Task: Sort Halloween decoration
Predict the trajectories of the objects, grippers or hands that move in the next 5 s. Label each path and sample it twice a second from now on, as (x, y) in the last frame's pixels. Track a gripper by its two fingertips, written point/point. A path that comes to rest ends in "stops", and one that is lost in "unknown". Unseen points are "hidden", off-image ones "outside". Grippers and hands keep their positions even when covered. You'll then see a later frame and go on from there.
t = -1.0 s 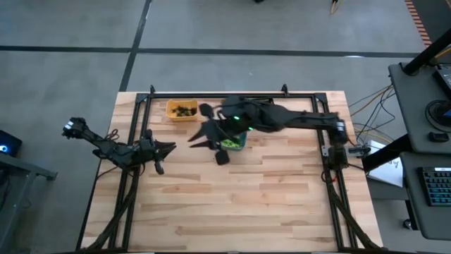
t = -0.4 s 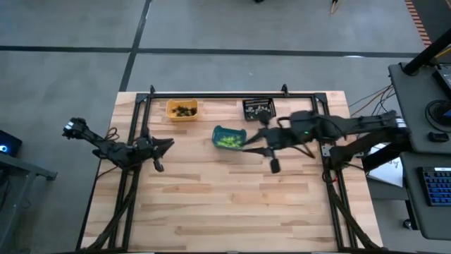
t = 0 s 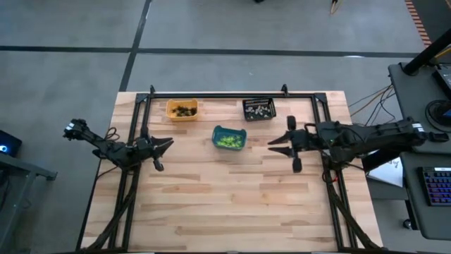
robot's right gripper: (267, 148)/(267, 144) (284, 148)/(284, 145) (285, 150)/(285, 147) stops

